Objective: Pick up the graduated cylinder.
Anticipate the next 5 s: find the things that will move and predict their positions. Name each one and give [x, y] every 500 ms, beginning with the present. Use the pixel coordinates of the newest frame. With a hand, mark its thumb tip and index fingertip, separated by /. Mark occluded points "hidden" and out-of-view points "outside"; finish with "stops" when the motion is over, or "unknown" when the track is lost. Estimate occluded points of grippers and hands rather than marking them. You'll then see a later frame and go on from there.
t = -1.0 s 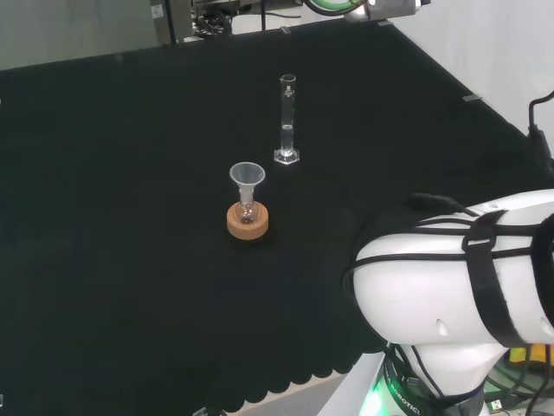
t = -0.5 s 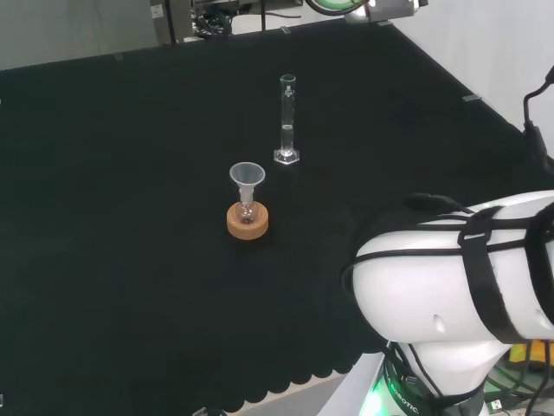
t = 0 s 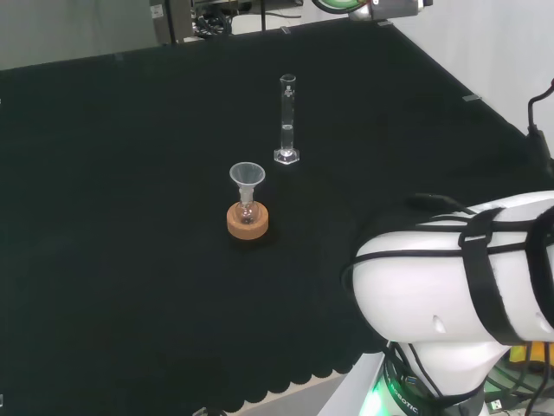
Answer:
black and white robot hand: outside outside [302, 21]/[315, 0] [304, 28]/[317, 5] [306, 44]/[317, 18] [306, 63]/[315, 37] [306, 83]/[312, 55] [305, 99]/[308, 70] [304, 109]/[305, 79] [300, 115]/[296, 84] [293, 120]/[289, 86]

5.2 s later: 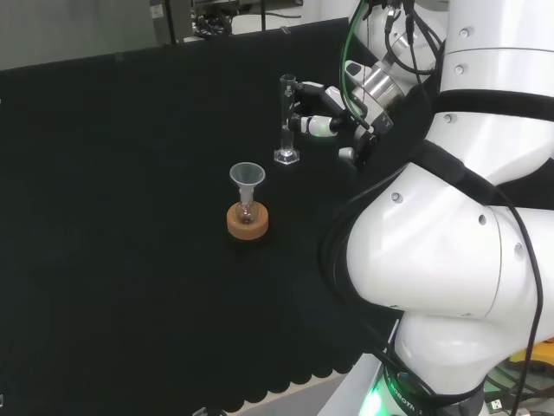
glass graduated cylinder: [287, 120] [287, 120] [287, 120] [287, 120] [287, 120] [287, 120] [287, 120] [287, 120] [288, 120] [290, 116] [295, 109]
black and white robot hand: [291, 122]/[287, 87] [288, 124]/[283, 89] [285, 125]/[279, 92] [281, 123]/[275, 94] [280, 124]/[272, 99] [280, 124]/[271, 101] [280, 125]/[272, 104] [280, 125]/[274, 107] [280, 125]/[274, 108] [280, 120]/[276, 106] [284, 114]/[280, 102]

